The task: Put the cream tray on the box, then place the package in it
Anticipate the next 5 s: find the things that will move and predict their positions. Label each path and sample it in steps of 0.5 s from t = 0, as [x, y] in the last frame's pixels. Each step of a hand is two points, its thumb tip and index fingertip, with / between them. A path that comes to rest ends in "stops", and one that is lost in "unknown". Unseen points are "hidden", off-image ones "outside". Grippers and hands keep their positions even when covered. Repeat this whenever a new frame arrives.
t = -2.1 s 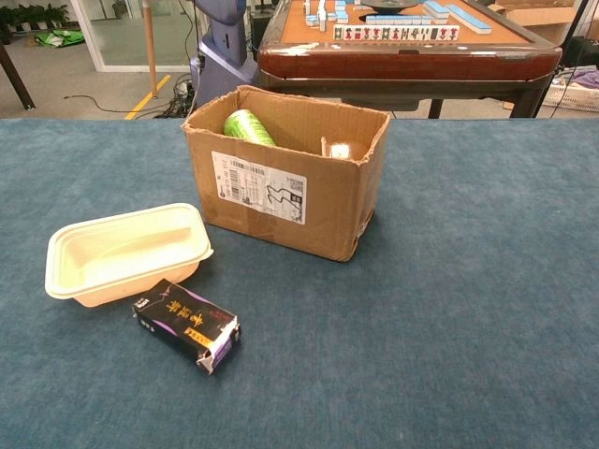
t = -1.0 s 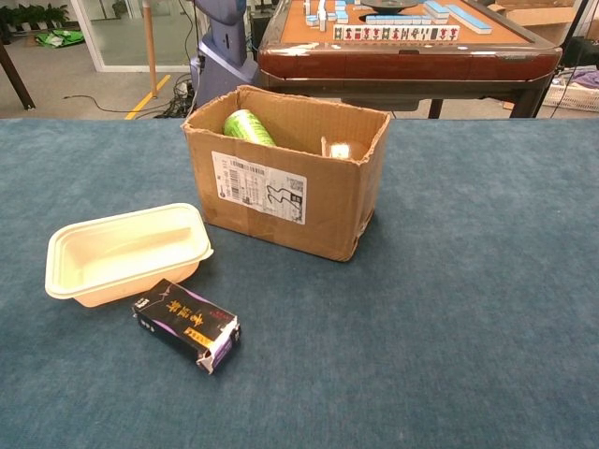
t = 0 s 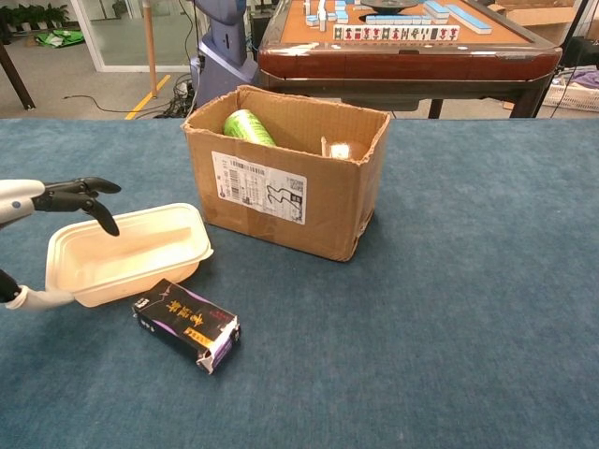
cream plastic tray: [129, 254] [129, 254] [129, 254] [125, 252] [123, 253] [64, 211] [25, 143] [54, 79] [142, 52] [223, 62] [264, 80]
five-fingered robot hand: [72, 297]/[116, 234] [81, 306]/[120, 253] [81, 311]/[106, 270] [86, 290]/[93, 277] [66, 264]/[69, 254] [19, 243]/[21, 234] outside outside [62, 30]/[67, 14] [166, 39]/[168, 24] [215, 60]/[218, 45]

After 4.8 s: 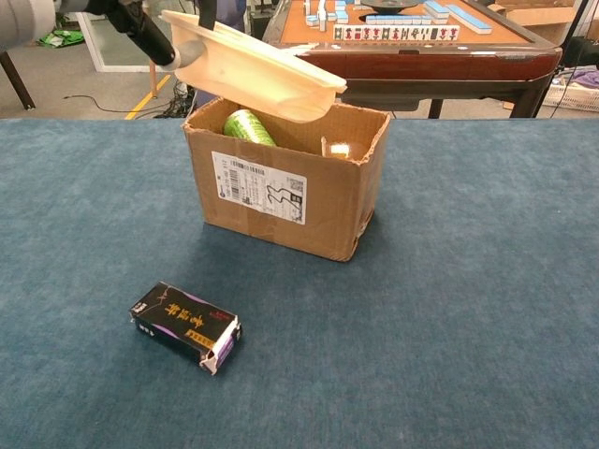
cream plastic tray: [255, 70] [279, 95] [284, 110] stops
five-fingered robot hand: [203, 47]/[206, 33] [234, 79]/[237, 65] [244, 114]/[265, 23] [182, 116]/[209, 17] [91, 165]/[141, 77] [51, 265]/[118, 184] [71, 332]/[148, 256] [120, 355]/[197, 283] [146, 353]/[218, 285] [154, 356]/[221, 294] [162, 349]/[209, 305]

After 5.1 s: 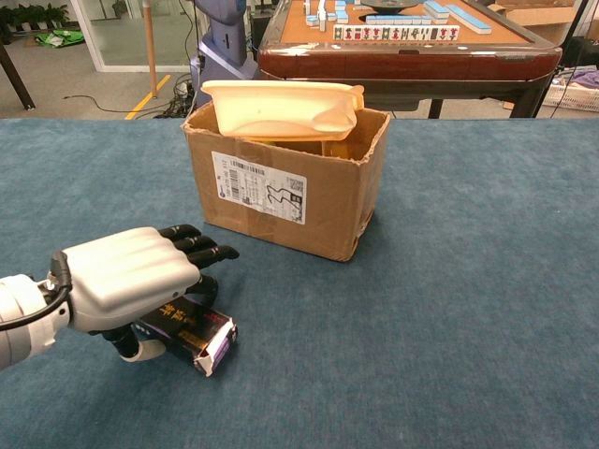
cream plastic tray: [284, 110] [284, 110] [284, 110] [284, 110] [284, 110] [284, 110] [284, 110] [286, 120] [292, 124] stops
black and purple package: [183, 328] [141, 271] [80, 167] [78, 55] [166, 14] [240, 13] [291, 30] [311, 59] [325, 62] [315, 64] [324, 109]
five-fingered robot hand: [164, 347]/[206, 308] [125, 293]/[163, 248] [67, 194]/[101, 138] [68, 86]/[98, 21] [156, 41]/[183, 0] [226, 40]/[255, 0] [274, 59]/[303, 2] [293, 87]/[323, 30] [306, 89]/[337, 31] [299, 90]/[329, 37] [272, 94]/[328, 26]

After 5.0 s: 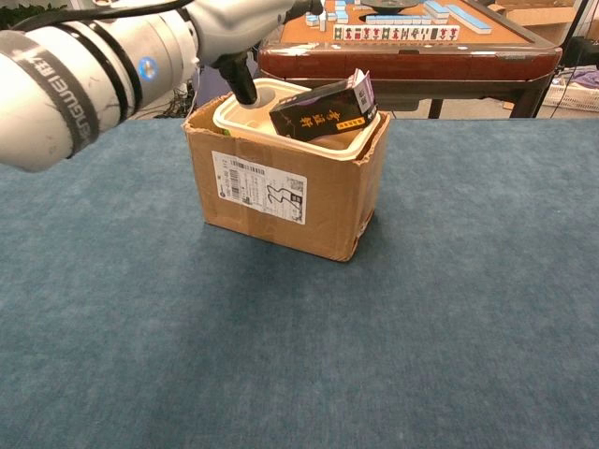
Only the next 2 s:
five-fingered robot hand: [272, 94]/[328, 26] [183, 116]/[230, 30] [103, 119]/[146, 25] outside outside

